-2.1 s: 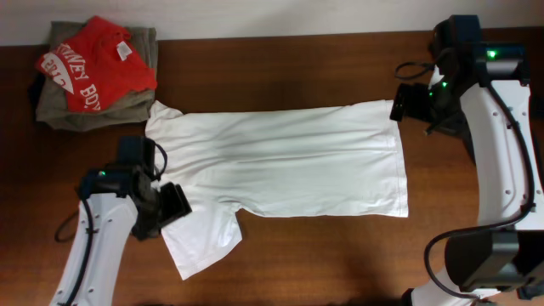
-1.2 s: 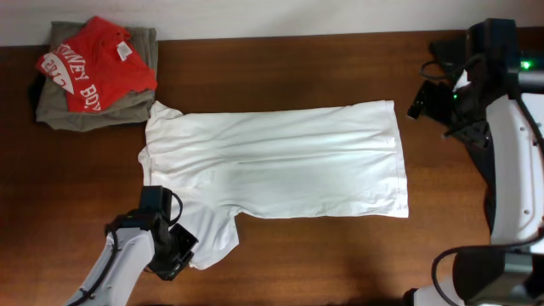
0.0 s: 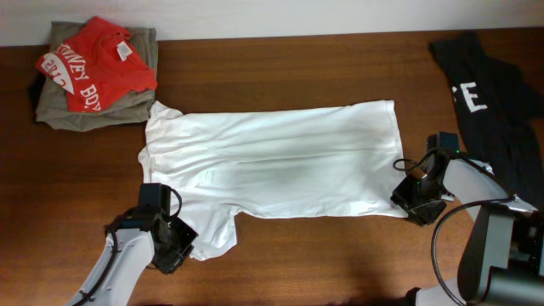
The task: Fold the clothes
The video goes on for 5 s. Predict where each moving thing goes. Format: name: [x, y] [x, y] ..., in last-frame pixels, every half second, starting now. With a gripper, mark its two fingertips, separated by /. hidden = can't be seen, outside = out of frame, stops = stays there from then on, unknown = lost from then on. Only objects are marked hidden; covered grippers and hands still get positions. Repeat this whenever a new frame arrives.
white t-shirt: [269, 167] [269, 164] [268, 152] [267, 142] stops
robot's left gripper: [187, 250]/[187, 250] [183, 210]/[183, 210] [159, 137]/[159, 137] [152, 127]/[170, 111] [179, 176]/[208, 154] [190, 150]/[203, 139] [182, 110]/[205, 93] [188, 155]/[213, 133] stops
robot's right gripper: [394, 206]/[408, 219] [400, 195]/[400, 195] [390, 126]/[390, 127] [371, 109]/[392, 123] [351, 112]/[381, 129] [350, 117]/[381, 134] [354, 126]/[385, 143] [360, 134]/[389, 152] [357, 129]/[380, 142] [366, 116]/[376, 122] [373, 98]/[376, 100]

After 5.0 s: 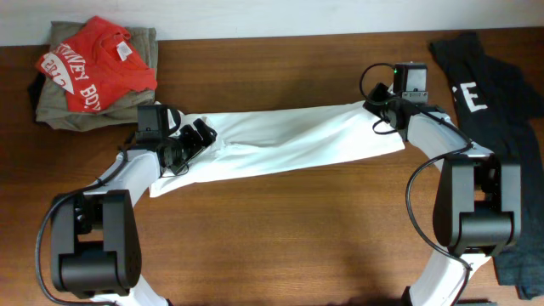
robot's left gripper: [188, 154]/[213, 132] [187, 117]/[203, 111] [199, 149]/[199, 149] [178, 159]/[178, 159] [126, 148]/[147, 133] [119, 155]/[154, 131] [120, 156]/[154, 132] [120, 158]/[154, 134] [121, 160]/[155, 136] stops
robot's right gripper: [373, 98]/[376, 100] [382, 104]/[393, 110] [359, 135]/[359, 135] [375, 147]/[375, 147] [413, 143]/[421, 147] [407, 125]/[437, 138] [372, 137]/[387, 143] [411, 141]/[411, 141] [312, 146]/[323, 146] [332, 141]/[339, 142] [292, 143]/[306, 143]

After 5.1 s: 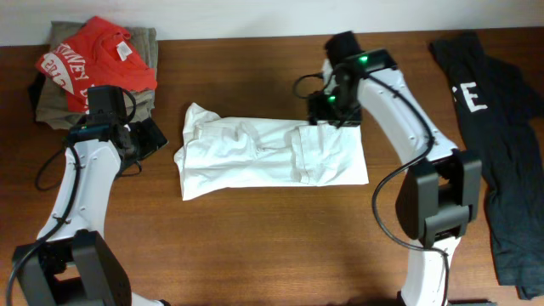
white t-shirt: [267, 154] [258, 154] [255, 153] [258, 152] [262, 151] [267, 150] [236, 157] [261, 162] [281, 166] [282, 170] [283, 178]
robot's left gripper: [122, 163]/[156, 139] [122, 162]/[156, 138] [125, 170]/[152, 147] [185, 157]/[211, 143] [185, 157]/[211, 141] [194, 155]/[203, 150] [167, 147]/[167, 147] [275, 171]/[275, 171] [287, 193]/[287, 193] [288, 193]/[288, 193] [280, 160]/[299, 165]
robot's right gripper: [309, 122]/[333, 124] [287, 159]/[298, 160] [393, 92]/[428, 109] [398, 92]/[434, 110] stops

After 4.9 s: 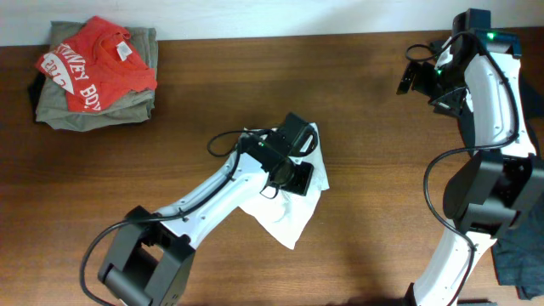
white t-shirt: [283, 178] [281, 178] [282, 177] [283, 175] [285, 174] [285, 174] [293, 179] [295, 178] [271, 147] [214, 98] [129, 56]
robot's left gripper: [289, 178]/[307, 183] [249, 155]/[281, 155] [286, 133]/[286, 133] [315, 139]/[344, 143] [294, 166]/[327, 177] [312, 172]/[312, 172] [321, 190]/[357, 211] [217, 118]/[251, 118] [280, 177]/[281, 177] [185, 57]/[185, 57] [68, 28]/[68, 28]
robot's right gripper: [398, 92]/[434, 110] [398, 92]/[434, 110] [398, 92]/[434, 110] [398, 92]/[434, 109] [398, 92]/[434, 110] [398, 92]/[434, 109] [398, 92]/[434, 110] [387, 95]/[419, 116] [448, 98]/[472, 129] stops

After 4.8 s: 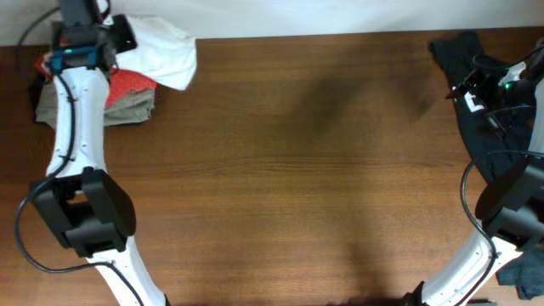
white t-shirt: [149, 51] [99, 65] [100, 67] [101, 70] [102, 72] [105, 87] [106, 90] [105, 88] [99, 81] [94, 75] [91, 71]
robot's left gripper: [118, 28]/[118, 28] [52, 56]/[54, 55] [48, 84]/[77, 71] [38, 83]/[68, 66] [79, 88]/[79, 88] [67, 102]/[97, 78] [53, 115]/[67, 91] [63, 98]/[71, 86] [54, 69]/[55, 69] [31, 48]/[37, 43] [44, 79]/[44, 79]

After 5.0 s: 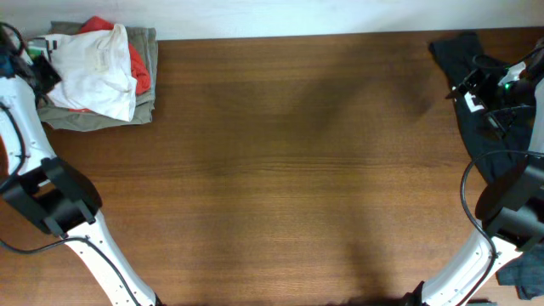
robot's left gripper: [44, 79]/[44, 79] [17, 23]/[17, 23] [109, 32]/[109, 32] [50, 54]/[54, 51] [80, 23]/[125, 6] [86, 33]/[130, 15] [87, 33]/[130, 15] [87, 33]/[130, 16] [87, 33]/[130, 16] [95, 57]/[137, 38] [128, 151]/[178, 154]
robot's right gripper: [448, 98]/[472, 129] [448, 98]/[472, 129] [448, 98]/[472, 129] [448, 98]/[472, 129] [442, 102]/[464, 134] [456, 145]/[501, 164] [376, 177]/[427, 145] [371, 186]/[418, 170] [365, 193]/[407, 181] stops

